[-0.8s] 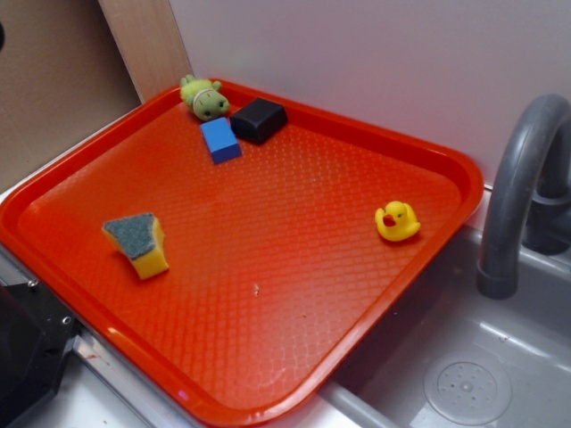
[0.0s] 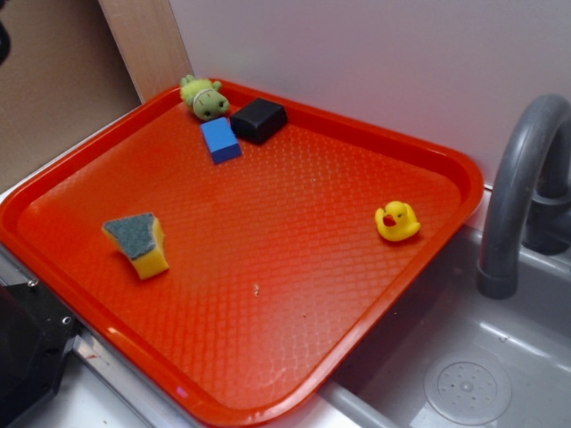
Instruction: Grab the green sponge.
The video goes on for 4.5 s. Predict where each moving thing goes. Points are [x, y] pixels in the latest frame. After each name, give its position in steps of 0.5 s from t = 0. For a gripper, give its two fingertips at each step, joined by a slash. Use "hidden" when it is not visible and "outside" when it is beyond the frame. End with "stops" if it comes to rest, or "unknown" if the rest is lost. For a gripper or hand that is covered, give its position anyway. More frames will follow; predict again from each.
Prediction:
green and yellow sponge: [137, 244] [137, 244] [137, 244] [137, 244] [137, 244] [137, 244] [137, 244] [132, 251] [124, 247] [120, 203]
robot's right gripper: outside [26, 30]/[28, 70] [103, 3]/[63, 50] [159, 36]/[94, 80] [173, 99]/[104, 131] [166, 177]/[92, 206] [182, 204]/[116, 234] [171, 257]/[102, 284] [164, 263]/[116, 285] [137, 180]/[104, 211]

